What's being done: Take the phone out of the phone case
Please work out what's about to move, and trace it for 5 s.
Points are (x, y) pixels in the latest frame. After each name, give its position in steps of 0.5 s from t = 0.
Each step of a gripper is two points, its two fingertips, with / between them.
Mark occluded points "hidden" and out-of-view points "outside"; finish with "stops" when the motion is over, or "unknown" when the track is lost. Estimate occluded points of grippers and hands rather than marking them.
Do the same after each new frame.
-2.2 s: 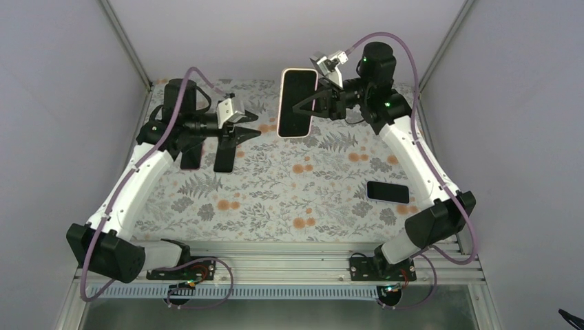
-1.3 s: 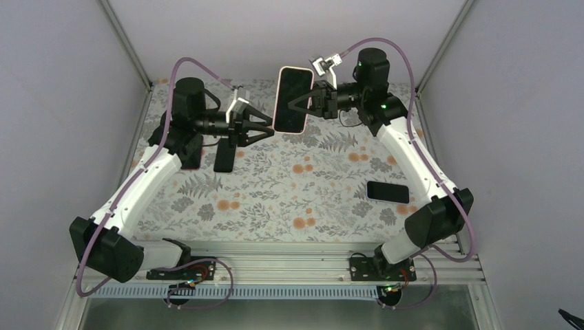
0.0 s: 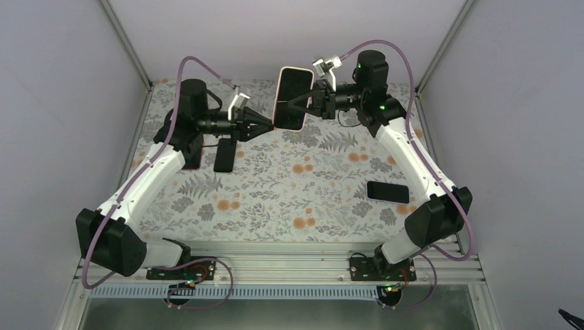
black-screened magenta phone: (292, 98) (289, 102) (285, 108) (284, 115) (284, 124) (283, 124) (282, 119) (283, 120) (285, 124) (274, 114) (264, 104)
pale pink phone case: (292, 98) (289, 102) (285, 108) (284, 115) (284, 124) (283, 124) (282, 119) (283, 120) (285, 124) (274, 114) (264, 104)
robot's left gripper: (272, 123)/(273, 126) (270, 123)/(270, 125) (268, 126)/(268, 128) (273, 120)/(272, 124) (278, 138)/(278, 141) (273, 132)/(273, 134) (272, 126)/(272, 127) (274, 128)/(275, 131) (277, 132)/(277, 135) (274, 129)/(274, 130) (255, 113)/(256, 113)
robot's right gripper: (287, 104)/(287, 103) (283, 107)/(283, 106) (277, 118)/(277, 116) (277, 122)/(276, 121) (280, 135)/(279, 134) (276, 131)/(275, 129) (280, 125)/(280, 123) (283, 125)/(283, 125) (284, 129)/(284, 128) (280, 129)/(278, 125) (284, 108)/(291, 94)

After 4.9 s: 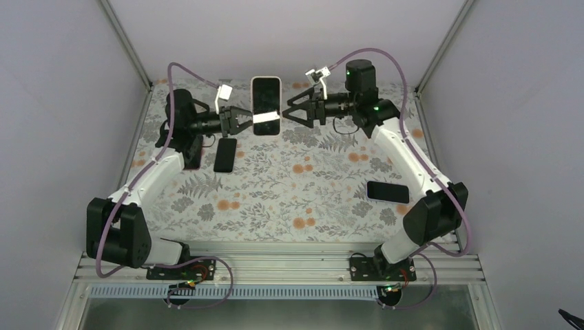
black-screened magenta phone: (266, 106) (256, 96) (254, 96) (253, 97) (253, 98) (252, 98) (251, 99) (250, 101) (255, 92) (265, 72) (273, 76)
pale pink phone case: (266, 106) (256, 96) (254, 96) (253, 97) (253, 98) (252, 99) (251, 100) (249, 104) (247, 106) (244, 106) (250, 104)
robot's left gripper: (259, 116)/(260, 117) (251, 108)/(252, 107) (250, 108)/(250, 107) (250, 109)/(250, 108) (250, 109)/(250, 108) (249, 109)/(249, 107) (248, 110)/(248, 108) (247, 113)/(248, 112) (247, 115)/(248, 113) (242, 119)/(243, 117) (243, 108)/(245, 107)
robot's right gripper: (283, 114)/(287, 104) (274, 106)/(290, 82) (257, 121)/(271, 96) (247, 122)/(259, 99) (249, 118)/(258, 100) (252, 113)/(255, 105) (253, 110)/(254, 109) (254, 113)/(254, 111) (256, 112)/(256, 110) (276, 86)/(277, 85) (289, 88)/(289, 87)

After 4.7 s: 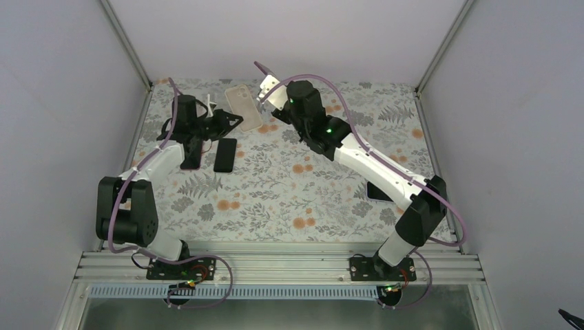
black-screened magenta phone: (267, 74) (278, 77) (284, 80) (285, 83) (286, 85) (287, 87) (287, 87) (287, 87) (287, 87) (286, 82) (286, 60)
pale pink phone case: (244, 107) (255, 102) (262, 100) (263, 105) (263, 110) (264, 113) (264, 115) stops
robot's left gripper: (240, 120)/(242, 119) (248, 105)/(249, 104) (262, 113)/(264, 112) (263, 122)/(264, 121) (258, 119)/(260, 119) (258, 119)/(260, 120) (258, 120)/(260, 120) (258, 123)/(260, 123) (251, 126)/(258, 127) (239, 116)/(259, 119) (214, 62)/(239, 62)
robot's right gripper: (280, 87)/(281, 86) (297, 89)/(298, 88) (300, 93)/(301, 92) (302, 96)/(303, 95) (303, 98)/(303, 97) (302, 99)/(303, 98) (302, 99)/(303, 98) (302, 99)/(303, 98) (302, 99)/(303, 99) (302, 99)/(303, 98) (301, 75)/(302, 74)

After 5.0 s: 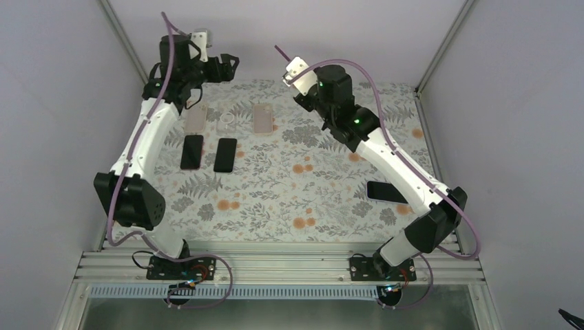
black-screened magenta phone: (287, 57) (288, 48) (284, 53) (275, 59) (270, 70) (266, 77) (260, 80) (255, 83) (255, 101) (259, 133) (259, 152)
robot's left gripper: (215, 61)/(239, 61) (233, 60)/(246, 56) (243, 72)/(249, 63) (255, 73)/(259, 67) (256, 79)/(259, 73) (259, 83)/(261, 77) (261, 84)/(261, 83) (255, 86)/(255, 85) (253, 101)/(254, 101) (256, 139)/(257, 139) (257, 157)/(258, 156)
robot's right gripper: (301, 73)/(302, 72) (295, 60)/(295, 59) (287, 71)/(288, 71) (279, 78)/(279, 77) (272, 89)/(273, 88) (267, 98)/(267, 97) (265, 101)/(265, 101) (266, 109)/(271, 96) (268, 112)/(283, 85) (277, 115)/(296, 86) (278, 113)/(299, 85)

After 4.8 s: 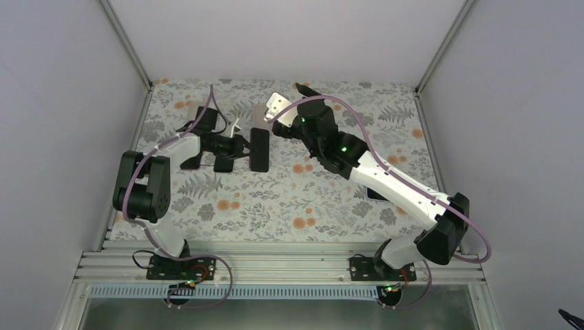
black phone in lavender case: (388, 191) (388, 191) (388, 191) (388, 191) (388, 191) (388, 191) (388, 191) (388, 191) (388, 191) (387, 189) (379, 183)
robot's left gripper: (256, 152)/(258, 152) (257, 160)/(259, 160) (259, 156)/(260, 155) (253, 158)/(258, 157) (246, 153)/(257, 151) (239, 128)/(259, 132) (241, 118)/(260, 130) (247, 120)/(263, 130) stops
robot's right gripper: (278, 113)/(298, 85) (281, 112)/(302, 84) (285, 109)/(306, 82) (284, 110)/(305, 83) (285, 111)/(306, 84) (304, 132)/(323, 104) (353, 166)/(372, 143) (375, 196)/(398, 180) (386, 208)/(404, 199) (394, 210)/(400, 208) (399, 190)/(404, 188)

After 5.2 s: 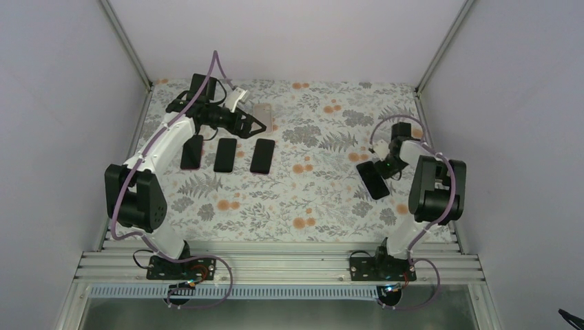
robot's left gripper: (250, 119)/(265, 128) (247, 118)/(262, 128) (238, 117)/(255, 127) (235, 110)/(253, 121) (233, 110)/(252, 121) (226, 115)/(246, 125) (226, 112)/(245, 122) (228, 116)/(246, 126) (228, 115)/(246, 124) (228, 113)/(246, 123) (228, 109)/(246, 120)
robot's right gripper: (382, 173)/(387, 170) (365, 165)/(374, 159) (362, 153)/(379, 145) (357, 147)/(382, 139) (355, 148)/(379, 143) (355, 151)/(378, 152) (352, 155)/(374, 157) (349, 158)/(370, 161) (357, 165)/(378, 159) (365, 182)/(384, 169) (365, 190)/(382, 175)

